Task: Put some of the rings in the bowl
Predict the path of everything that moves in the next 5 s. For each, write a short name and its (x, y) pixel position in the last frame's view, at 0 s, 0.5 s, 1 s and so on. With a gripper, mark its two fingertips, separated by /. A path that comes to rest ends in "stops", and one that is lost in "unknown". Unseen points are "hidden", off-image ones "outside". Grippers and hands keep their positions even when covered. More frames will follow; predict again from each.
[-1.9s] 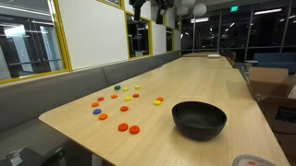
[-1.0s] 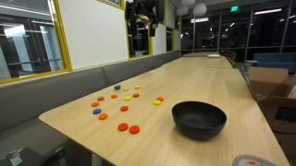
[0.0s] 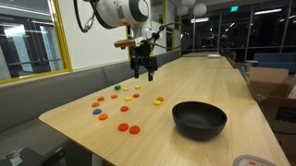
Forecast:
gripper: (151, 81)/(138, 78) (160, 93)/(148, 89) (160, 101)/(149, 96) (163, 103)/(152, 98) (160, 105)/(150, 99) (160, 106)/(151, 100) (163, 107)/(153, 101) (162, 108)/(152, 102) (162, 107)/(152, 101) (162, 107)/(153, 102) (160, 106)/(156, 103)

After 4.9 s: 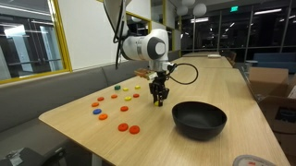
yellow ring: (158, 103) (159, 102) (165, 93) (169, 93) (180, 99) hidden (198, 128) stops
gripper: (161, 106)/(156, 103) (161, 105)/(156, 102) (168, 96)/(163, 94) (172, 94)/(167, 92) (182, 101)/(179, 99) (197, 110)/(192, 106) (195, 98)/(185, 93) (175, 85)/(166, 81) (169, 89)/(159, 85) (165, 94)/(156, 90) (163, 97)/(154, 93)

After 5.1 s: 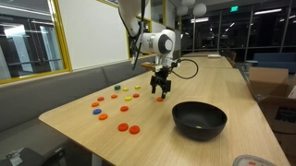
gripper: (163, 99)/(154, 94) (164, 103)/(155, 98) (163, 102)/(154, 97) (162, 102)/(154, 97) (166, 101)/(157, 96) (164, 102)/(156, 96) (165, 102)/(156, 97) (165, 102)/(156, 97) (165, 103)/(156, 97) (163, 103)/(157, 100) (162, 103)/(158, 100)

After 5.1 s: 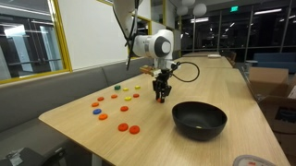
orange ring: (160, 100) (164, 96) (165, 98) (171, 99) (183, 103) (186, 112) (189, 122) (191, 126) stops
gripper: (162, 103)/(158, 100) (166, 98)/(162, 95) (166, 101)/(163, 98) (171, 102)/(169, 99) (182, 106)/(180, 103) (179, 110)/(177, 103) (148, 110)/(151, 100) (123, 112)/(132, 103) (116, 118)/(128, 109) (112, 123)/(125, 112) (108, 126)/(123, 115)

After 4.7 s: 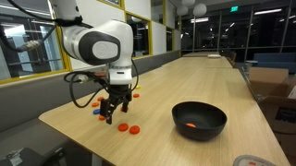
red ring: (123, 127) (123, 127) (123, 127) (123, 127) (123, 127) (123, 127) (123, 127) (123, 127) (125, 125) (127, 123) (134, 120)
gripper: (110, 123)/(124, 112) (108, 127)/(123, 116) (116, 131)/(130, 119) (118, 129)/(131, 117) (117, 132)/(131, 119) (118, 133)/(131, 121) (119, 133)/(132, 120) (120, 132)/(133, 119) (122, 132)/(132, 120) (126, 127)/(131, 121) (131, 126)/(135, 120)

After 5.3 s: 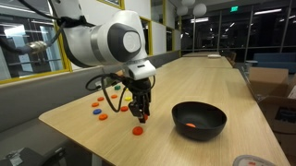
red ring: (143, 118) (158, 104) (172, 101) (184, 111) (193, 126) hidden hidden hidden hidden hidden hidden
gripper: (143, 122)/(147, 115) (159, 108)/(161, 102) (174, 106)/(176, 100) (187, 116)/(188, 110) (192, 116)/(190, 105) (159, 104)/(160, 93) (127, 107)/(132, 97) (123, 120)/(132, 110) (119, 126)/(132, 115) (121, 133)/(135, 120) (131, 134)/(144, 121)

